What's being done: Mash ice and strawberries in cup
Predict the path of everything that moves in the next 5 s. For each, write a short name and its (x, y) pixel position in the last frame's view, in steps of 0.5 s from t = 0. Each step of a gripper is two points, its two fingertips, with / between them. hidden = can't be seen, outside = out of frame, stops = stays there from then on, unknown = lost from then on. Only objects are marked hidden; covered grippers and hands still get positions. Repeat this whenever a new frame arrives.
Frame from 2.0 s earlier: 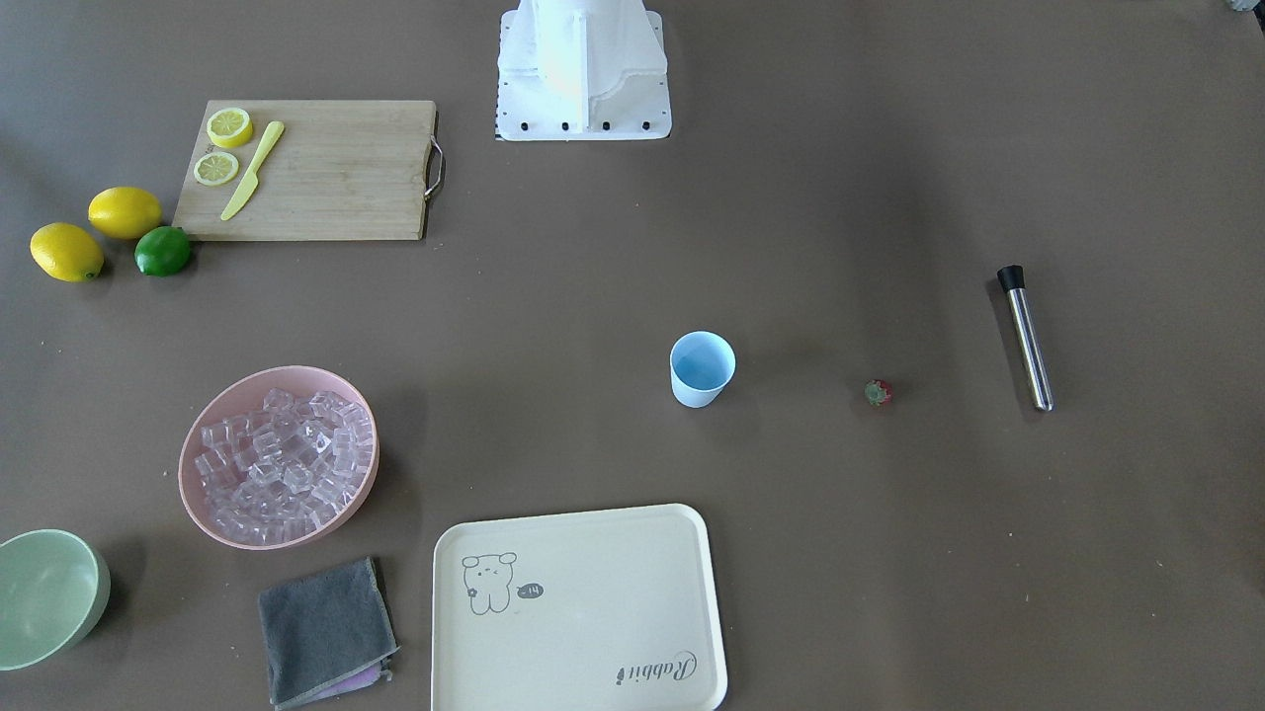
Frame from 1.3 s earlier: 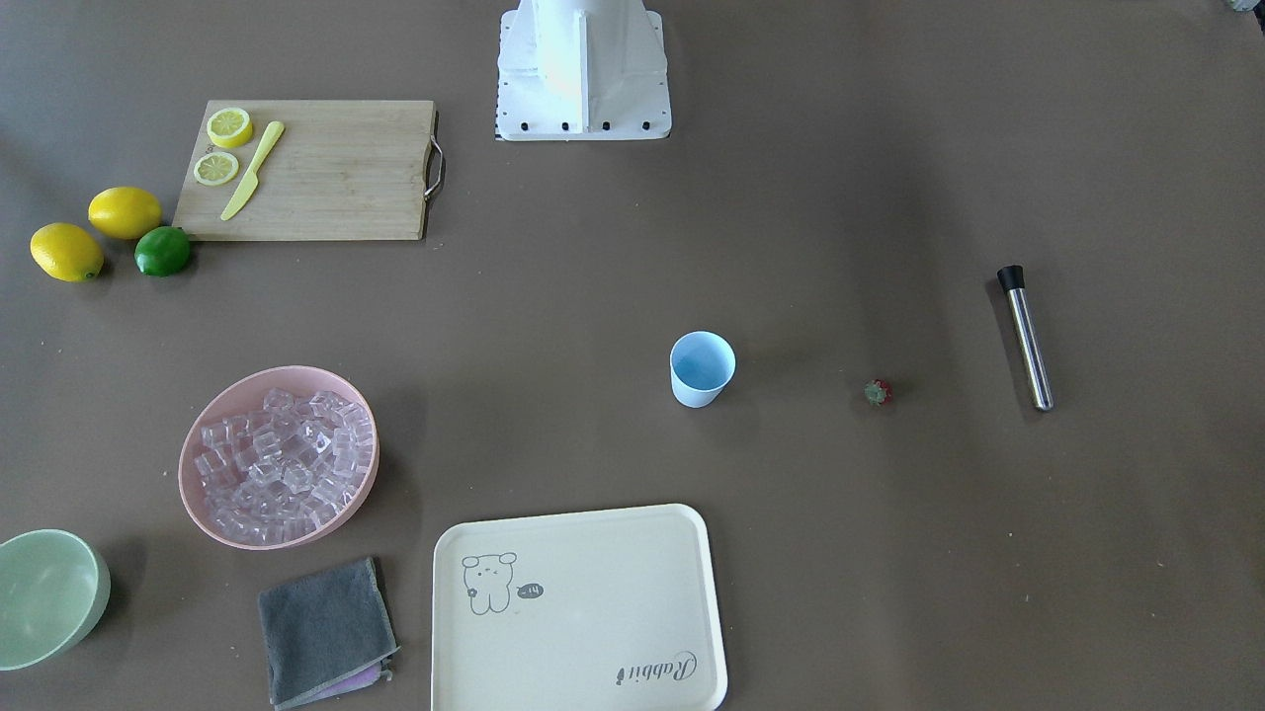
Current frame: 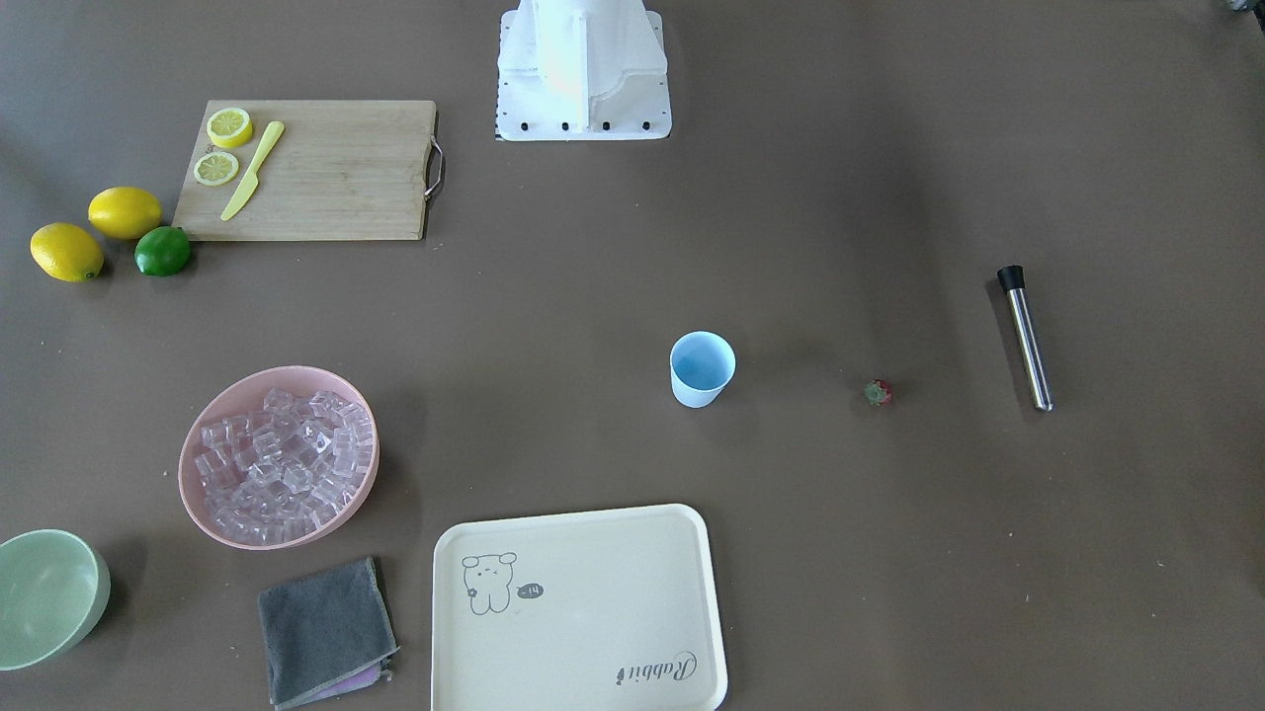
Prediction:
robot's right gripper: outside outside outside outside (158, 352)/(69, 402) (249, 388)/(170, 440) (270, 412)/(189, 460) (276, 423)/(202, 464) (284, 436)/(215, 476) (293, 434)/(243, 462) (286, 438)/(256, 454)

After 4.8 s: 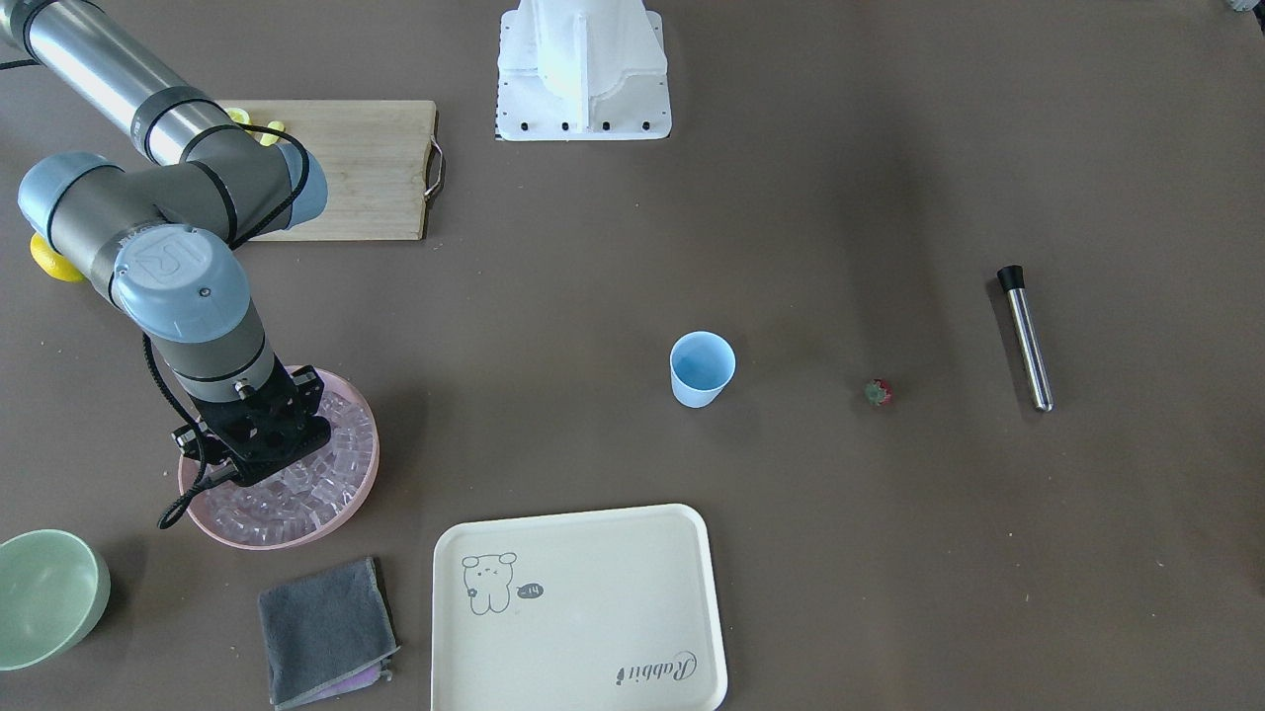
clear ice cube: hidden hidden hidden (425, 405) (540, 379) (655, 354) (681, 346) (691, 347) (694, 354) hidden hidden
robot's right gripper: (295, 433)/(250, 457) (280, 442)/(259, 452) (317, 429)/(295, 437) (466, 396)/(444, 399) (609, 367)/(587, 368) (673, 360)/(652, 359) (693, 350)/(673, 348) (702, 354)/(682, 352) (707, 360)/(684, 359) (724, 347)/(654, 347) (568, 357)/(486, 369)

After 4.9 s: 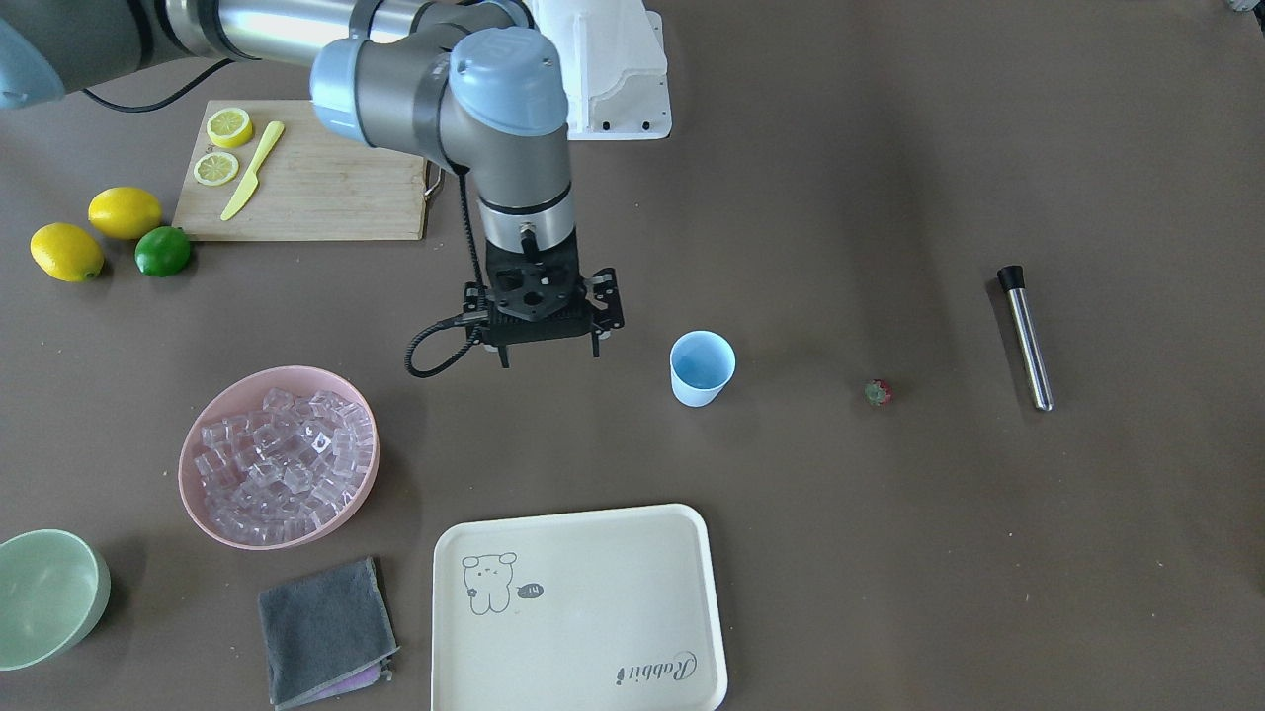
robot's right gripper: (596, 352)/(515, 362) (402, 401)/(317, 420) (325, 439)/(242, 458) (305, 450)/(226, 480) (299, 455)/(229, 486) (279, 467)/(251, 479) (286, 467)/(255, 481) (301, 467)/(269, 482) (314, 463)/(273, 481) (324, 465)/(271, 489) (317, 482)/(288, 496)

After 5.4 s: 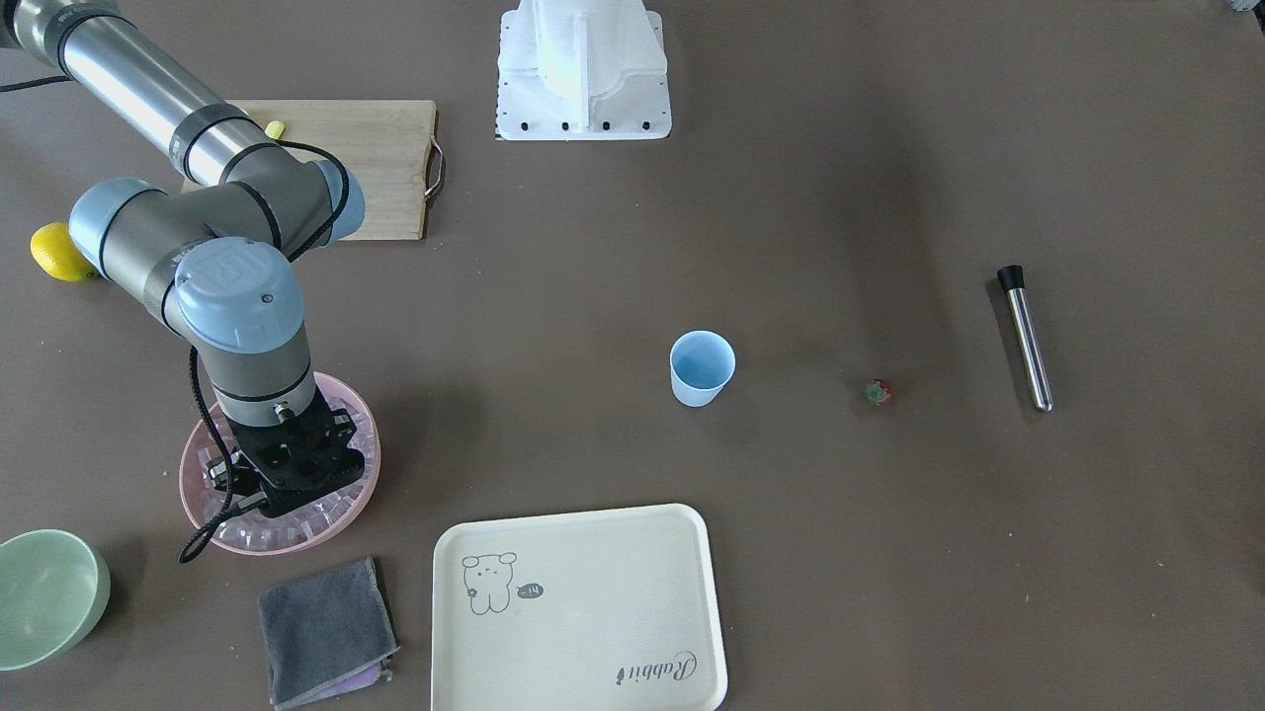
clear ice cube: hidden hidden (458, 408) (655, 370) (704, 354) (700, 366) stops
robot's right gripper: (309, 485)/(288, 494) (307, 463)/(286, 472) (477, 403)/(455, 405) (671, 375)/(650, 374) (716, 360)/(696, 360) (728, 349)/(691, 350) (656, 352)/(576, 357) (462, 406)/(377, 419) (337, 439)/(249, 460) (301, 456)/(230, 477) (295, 463)/(234, 483)

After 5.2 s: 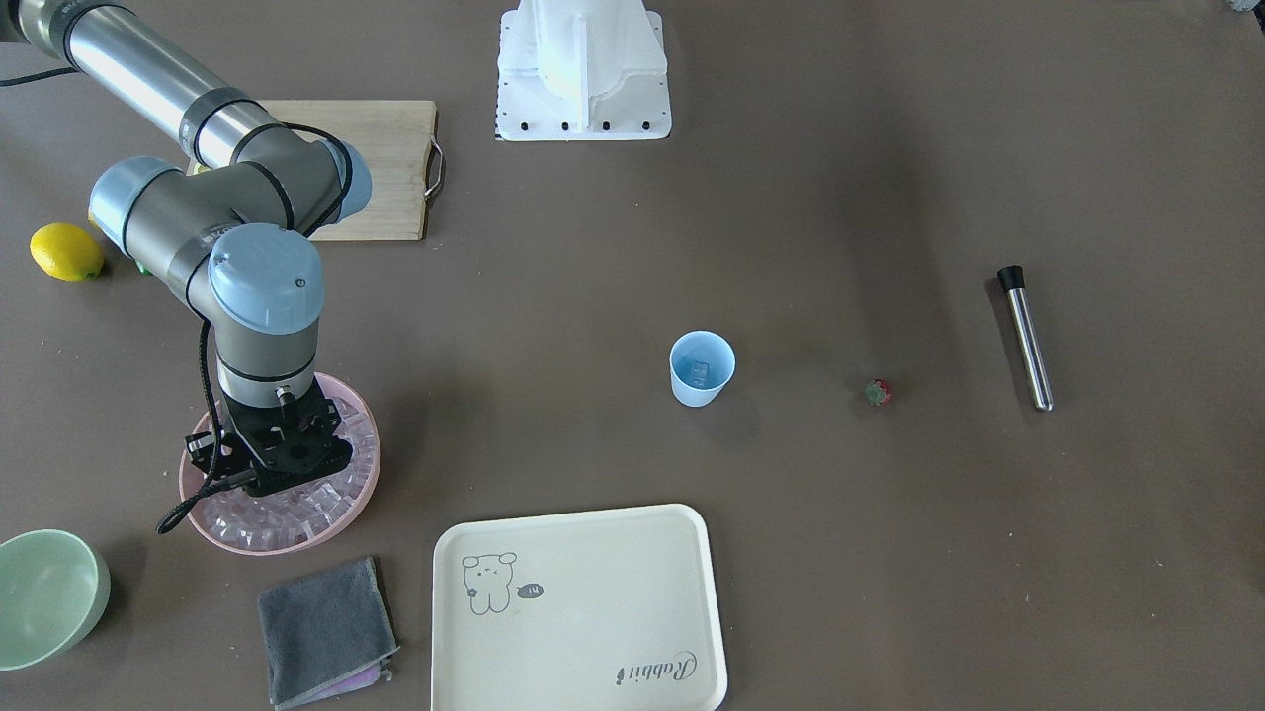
clear ice cube: hidden hidden hidden hidden (612, 377) (645, 377) (678, 376) (704, 375) stops
robot's left gripper: outside outside outside outside outside outside outside outside outside (1199, 349)/(1119, 340) (1085, 362)/(1009, 354)
robot's right gripper: (291, 469)/(244, 483) (292, 479)/(264, 487) (298, 477)/(271, 486) (409, 439)/(381, 443) (625, 385)/(600, 383) (705, 359)/(681, 358) (711, 355)/(687, 355) (731, 343)/(660, 343) (577, 343)/(497, 355) (227, 338)/(135, 364) outside

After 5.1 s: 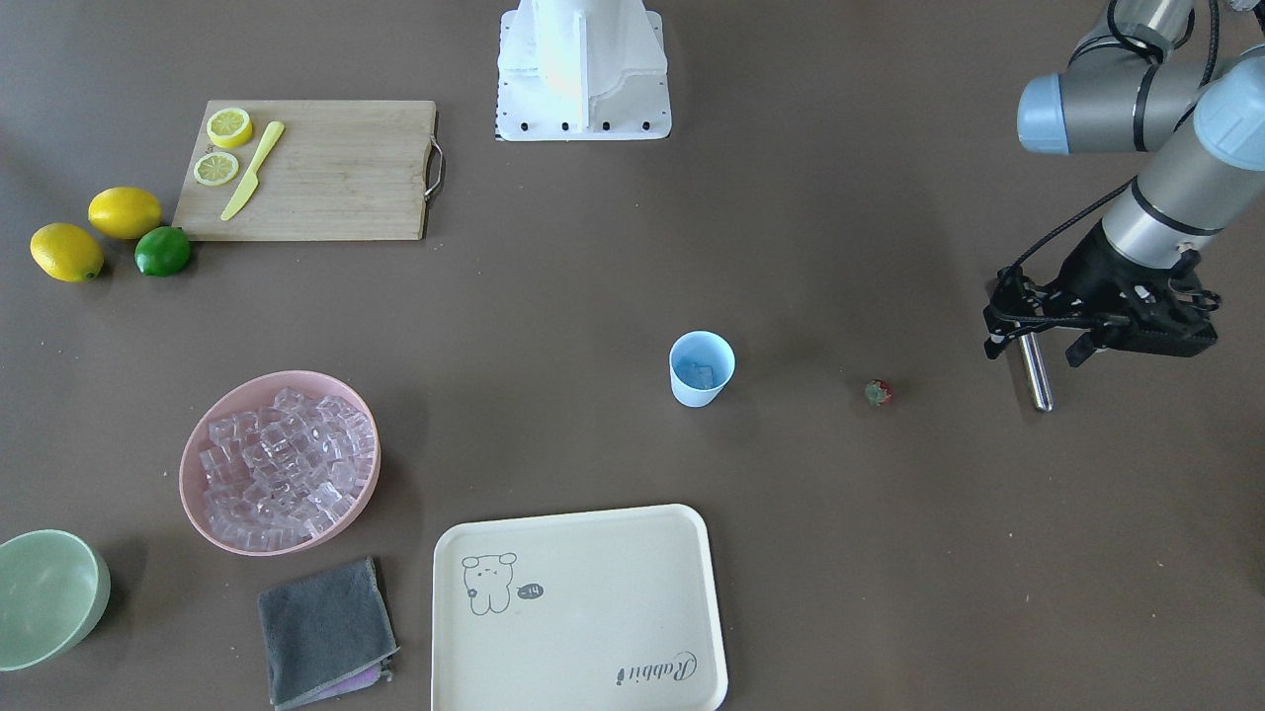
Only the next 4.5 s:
small red strawberry: (880, 393) (880, 393) (880, 393) (880, 393) (880, 393) (880, 393) (879, 399) (878, 408) (807, 397) (751, 387)
robot's left gripper: (1065, 361)/(990, 353) (945, 353)/(877, 343) (911, 375)/(850, 364) (919, 397)/(858, 386) (914, 402)/(858, 392) (909, 401)/(855, 391) (893, 401)/(866, 396) (888, 411)/(863, 407) (837, 423)/(810, 419) (744, 378)/(717, 374)

